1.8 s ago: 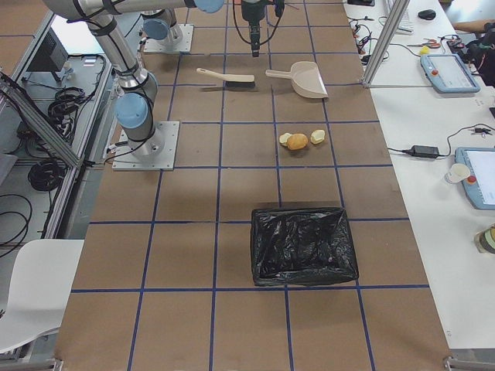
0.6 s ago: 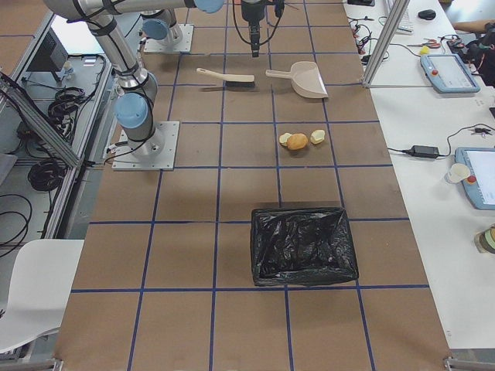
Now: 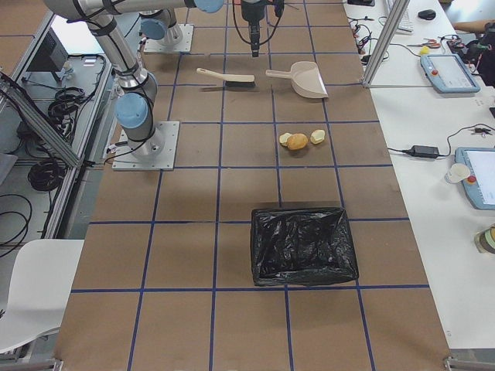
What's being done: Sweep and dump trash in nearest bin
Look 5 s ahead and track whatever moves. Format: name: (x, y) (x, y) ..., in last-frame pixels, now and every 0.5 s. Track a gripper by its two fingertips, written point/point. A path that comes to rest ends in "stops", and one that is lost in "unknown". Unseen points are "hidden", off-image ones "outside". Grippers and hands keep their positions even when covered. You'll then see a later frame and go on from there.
robot's left gripper: outside/(245, 6) (239, 23)/(237, 32) (230, 40)/(229, 49) (221, 48)/(219, 58) (221, 57)/(218, 67) (218, 61)/(216, 71) (217, 66)/(214, 76) (212, 70)/(209, 80) stops

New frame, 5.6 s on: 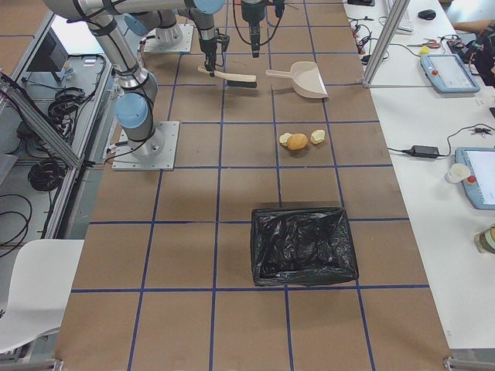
beige hand brush with black bristles: (230, 77) (232, 68) (233, 58) (234, 53) hidden hidden hidden (274, 22) stops
robot's left gripper: (213, 73)/(212, 76) (214, 67)/(213, 70) (212, 54)/(210, 57) (222, 42)/(221, 45) (236, 31)/(235, 34) (247, 24)/(247, 26) (254, 21)/(254, 23) stops
robot's right gripper: (255, 41)/(256, 57) (255, 41)/(256, 57) (256, 43)/(257, 59) (262, 50)/(264, 67) (267, 52)/(270, 68) (275, 54)/(278, 69) (274, 64)/(278, 76) (274, 68)/(277, 80) (276, 68)/(279, 80) (278, 73)/(279, 78) (281, 71)/(282, 75)

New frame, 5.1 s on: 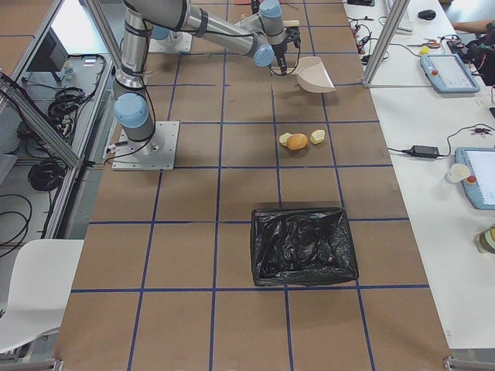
beige hand brush with black bristles: (274, 24) (278, 40) (283, 55) (287, 71) (289, 90) (291, 103) (293, 113) (293, 120) (292, 126) (290, 133) (287, 135)
beige dustpan: (309, 75) (309, 98) (310, 122) (310, 145) (314, 168) (317, 173) (320, 172) (321, 170) (320, 169) stops
robot's left gripper: (256, 23)/(256, 25) (256, 24)/(256, 27) (264, 36)/(264, 39) (269, 64)/(269, 67) (271, 88)/(270, 91) (277, 101)/(277, 104) (276, 110)/(275, 113) (280, 115)/(279, 119) (273, 124)/(272, 127) (272, 133)/(271, 136) (273, 134)/(272, 138)
robot's right gripper: (282, 70)/(284, 74) (291, 80)/(292, 85) (294, 114)/(299, 119) (301, 156)/(310, 159) (313, 188)/(321, 189) (315, 191)/(324, 191) (315, 192)/(324, 192) (316, 189)/(324, 189) (316, 188)/(324, 188) stops

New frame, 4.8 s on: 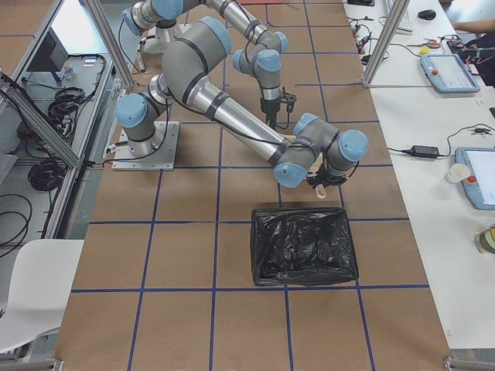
beige hand brush with black bristles: (289, 138) (285, 132) (279, 125) (273, 117) hidden hidden hidden hidden hidden hidden (277, 83)
beige dustpan: (318, 166) (318, 166) (317, 165) (312, 163) (310, 161) (308, 161) (307, 161) (307, 161) (307, 161) (308, 160) (311, 155)
robot's left gripper: (273, 134)/(272, 138) (272, 131)/(271, 135) (260, 118)/(259, 122) (252, 107)/(252, 111) (253, 113)/(253, 117) (252, 125)/(252, 129) (250, 132)/(251, 136) (253, 130)/(254, 134) (258, 134)/(260, 138) (259, 113)/(259, 117) (259, 71)/(259, 75)
robot's right gripper: (314, 186)/(322, 186) (314, 185)/(322, 186) (314, 186)/(321, 186) (307, 183)/(315, 183) (303, 182)/(311, 182) (303, 182)/(311, 182) (304, 181)/(311, 181) (304, 181)/(311, 181) (304, 181)/(311, 181) (304, 182)/(312, 182) (306, 179)/(315, 179)

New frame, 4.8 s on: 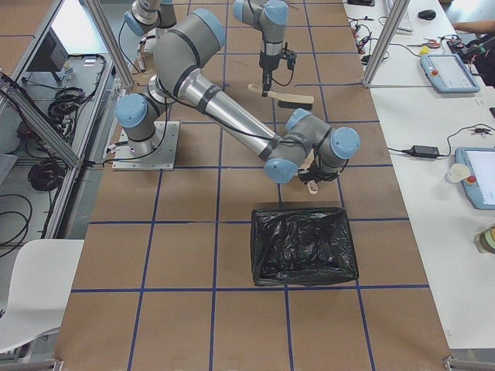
beige hand brush with black bristles: (284, 97) (267, 64) (255, 63) (244, 67) (233, 72) (229, 74) (227, 76) (226, 77) (225, 77) (224, 77) hidden
beige dustpan: (309, 160) (313, 147) (308, 174) (301, 207) (294, 240) (294, 254) (297, 264) (299, 255) (299, 230) (299, 205) (305, 162)
orange-brown bread roll: hidden (315, 131) (309, 167) (302, 209) (295, 250) hidden hidden hidden hidden (296, 246) (296, 246)
pale yellow food chunk: hidden (298, 121) (291, 152) (283, 187) (276, 223) (274, 234) (273, 238) (274, 239) (276, 237) stops
pale yellow food chunk: hidden hidden hidden hidden (282, 222) hidden hidden hidden hidden (312, 233) (312, 233)
robot's left gripper: (264, 87)/(264, 90) (247, 55)/(247, 58) (227, 50)/(227, 53) (221, 60)/(221, 63) (215, 68)/(215, 71) (212, 71)/(212, 74) (209, 73)/(209, 76) stops
robot's right gripper: (306, 181)/(314, 181) (306, 172)/(315, 173) (289, 187)/(298, 191) (260, 228)/(268, 235) (256, 266)/(264, 274) (264, 286)/(274, 293) (280, 284)/(291, 289) (286, 278)/(298, 282) (285, 255)/(297, 259) (276, 207)/(286, 211) (273, 157)/(280, 163)

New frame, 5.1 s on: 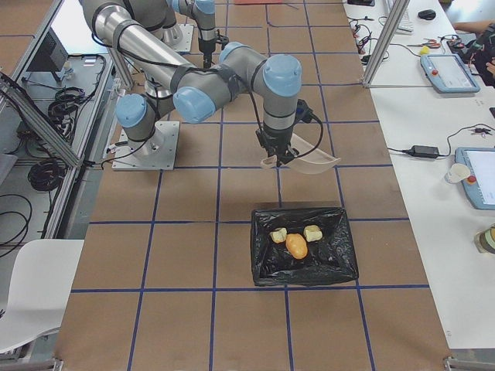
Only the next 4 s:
beige dustpan: (306, 155) (306, 130) (306, 104) (305, 86) (303, 76) (301, 75) (300, 78) (299, 81) (297, 82)
robot's left gripper: (209, 70)/(208, 78) (216, 63)/(214, 72) (234, 45)/(230, 54) (251, 17)/(248, 26) outside outside outside stops
robot's right gripper: (273, 151)/(280, 157) (280, 116)/(285, 122) (280, 93)/(283, 99) (278, 76)/(280, 81) (276, 65)/(278, 70) (276, 66)/(277, 70) (276, 68)/(277, 73) (275, 69)/(276, 74) (276, 66)/(278, 77)

